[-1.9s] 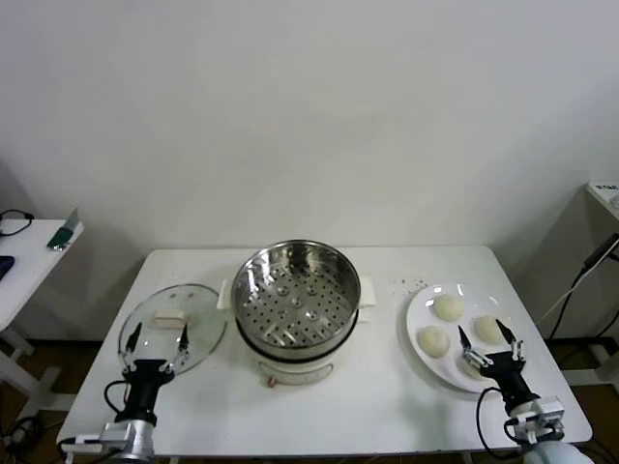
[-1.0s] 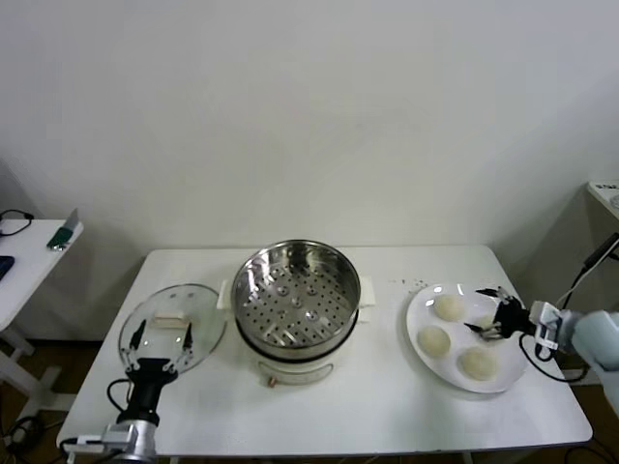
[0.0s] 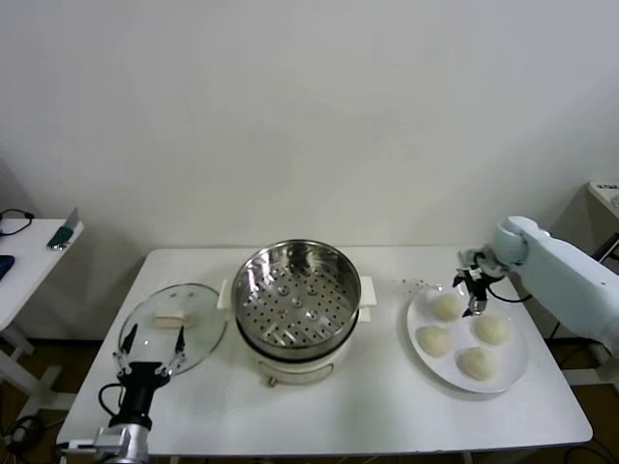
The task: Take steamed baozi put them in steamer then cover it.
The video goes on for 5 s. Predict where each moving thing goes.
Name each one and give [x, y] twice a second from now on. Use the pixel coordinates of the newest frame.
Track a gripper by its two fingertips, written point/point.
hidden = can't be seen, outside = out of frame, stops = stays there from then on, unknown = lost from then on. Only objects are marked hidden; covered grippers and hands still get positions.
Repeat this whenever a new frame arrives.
white baozi: [448, 307] [448, 307] [445, 307] [436, 276] [409, 258] [357, 259] [305, 261] [297, 279] [299, 275] [295, 278] [295, 278]
robot's left gripper: [135, 326]/[180, 328] [129, 330]/[174, 331] [129, 331]/[174, 332] [127, 335]/[172, 336] [127, 340]/[172, 340] [128, 342]/[173, 343] [128, 342]/[174, 343] [126, 343]/[171, 345] [125, 346]/[170, 347] [132, 347]/[177, 349] [137, 346]/[182, 350]
robot's right gripper: [452, 287]/[460, 317] [444, 293]/[453, 322] [442, 295]/[451, 320] [436, 279]/[447, 302] [385, 218]/[407, 237] [314, 234]/[345, 242] [287, 265]/[317, 266] [280, 278]/[314, 278] [289, 262]/[325, 266] [340, 229]/[370, 253] [419, 273]/[431, 309]

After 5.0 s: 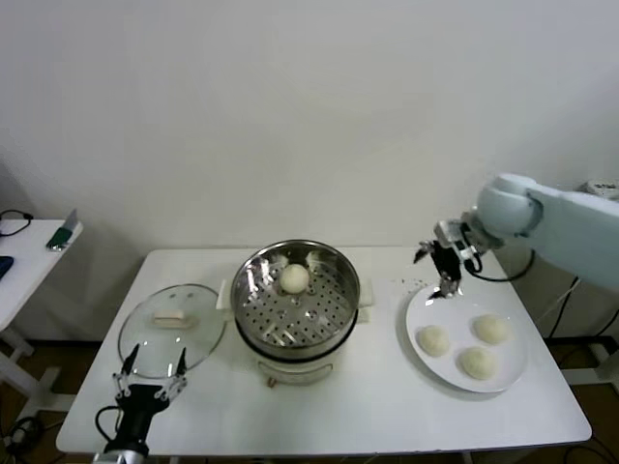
white baozi: [433, 340] [433, 340] [433, 340] [433, 340] [410, 308] [370, 256] [319, 234] [277, 280] [267, 306] [268, 311] [268, 311]
robot's right gripper: [419, 273]/[431, 309] [440, 317]/[448, 352] [434, 324]/[441, 358] [430, 327]/[435, 357] [430, 311]/[435, 337] [388, 232]/[392, 259] [306, 224]/[309, 252] [269, 272]/[273, 301] [266, 295]/[271, 326] [276, 283]/[283, 317] [353, 265]/[366, 301]

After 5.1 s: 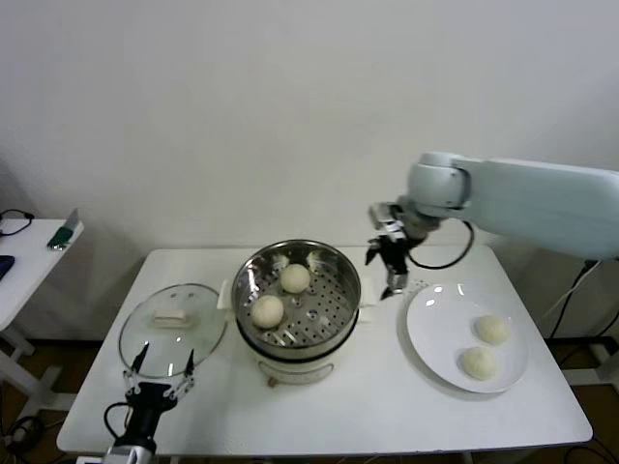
white baozi: [478, 362] [478, 362] [478, 362] [477, 361] [476, 360] [455, 348] [406, 319] [357, 290] [317, 292] [303, 326] [303, 329]
robot's left gripper: [148, 345]/[191, 350] [144, 348]/[188, 353] [146, 352]/[189, 357] [144, 354]/[187, 358] [142, 357]/[186, 361] [142, 357]/[186, 361] [142, 360]/[186, 364] stops
robot's right gripper: [373, 268]/[386, 303] [445, 315]/[457, 352] [478, 345]/[491, 383] [470, 343]/[482, 379] [470, 346]/[482, 378] [467, 344]/[480, 373] [431, 287]/[453, 312] [349, 248]/[381, 261] [297, 296]/[331, 298] [286, 331]/[321, 329] [284, 321]/[324, 318]

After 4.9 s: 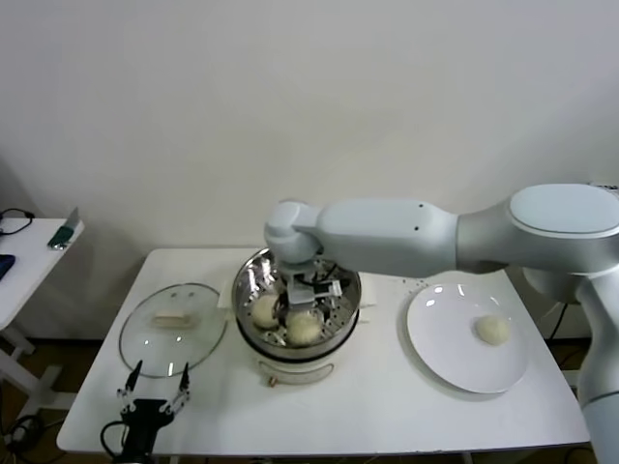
white baozi: [491, 329] [491, 329] [491, 329] [491, 329] [491, 329] [491, 329] [488, 324] [479, 301] [418, 234] [342, 243] [329, 274]
robot's left gripper: [140, 362]/[185, 364] [139, 361]/[184, 363] [139, 359]/[184, 362] [137, 352]/[183, 354] [131, 354]/[177, 355] [128, 354]/[175, 354] [128, 355]/[175, 355] [132, 356]/[178, 356] [143, 357]/[189, 359] stops
robot's right gripper: [285, 327]/[324, 324] [303, 276]/[341, 288] [402, 254]/[421, 286] [474, 296]/[486, 331] [495, 310]/[505, 343] [488, 313]/[498, 345] [484, 315]/[494, 343] [475, 294]/[482, 319] [416, 227]/[421, 253] [344, 231]/[348, 259] [324, 265]/[328, 293]

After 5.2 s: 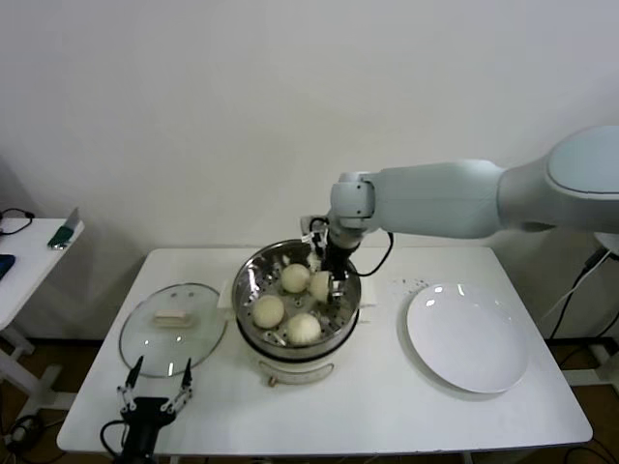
robot's left gripper: [142, 358]/[188, 360] [141, 359]/[186, 361] [140, 359]/[186, 361] [142, 351]/[188, 354] [141, 348]/[188, 353] [142, 345]/[189, 355] [147, 330]/[182, 351] [159, 316]/[169, 341] [169, 302]/[170, 325] [169, 293]/[169, 316] [172, 286]/[173, 307]
robot's right gripper: [323, 274]/[328, 302] [325, 280]/[331, 312] [327, 267]/[333, 300] [332, 226]/[332, 261] [362, 195]/[344, 228] [407, 199]/[377, 222] [454, 246]/[418, 258] [483, 293]/[446, 300] [495, 305]/[456, 311] [495, 307]/[456, 313] [493, 311]/[454, 318]

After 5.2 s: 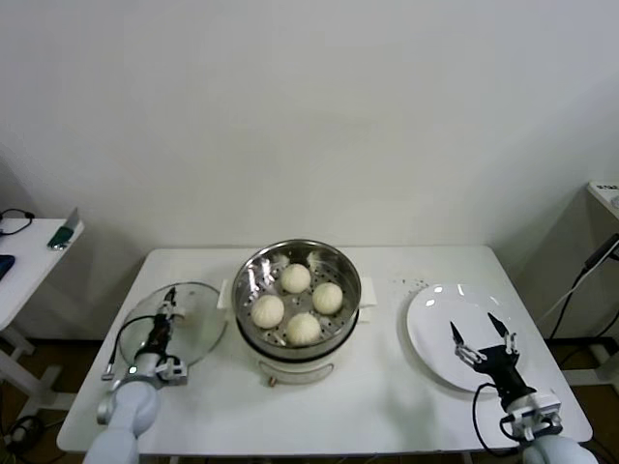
glass lid with cream handle: [173, 328] [154, 320] [135, 312] [144, 293] [203, 277] [270, 279] [298, 287] [300, 290] stops
robot's left gripper: [172, 289]/[174, 305] [168, 295]/[168, 298] [147, 284]/[147, 286] [124, 262]/[125, 265] [186, 234]/[188, 236] [258, 239]/[259, 242] [298, 248]/[298, 251] [300, 252]/[300, 254] [299, 257]/[299, 259] stops
robot's right gripper: [492, 314]/[453, 321] [490, 313]/[452, 320] [490, 307]/[452, 316] [488, 300]/[451, 309] [475, 294]/[439, 304] [478, 295]/[442, 304] [481, 297]/[445, 305] stops

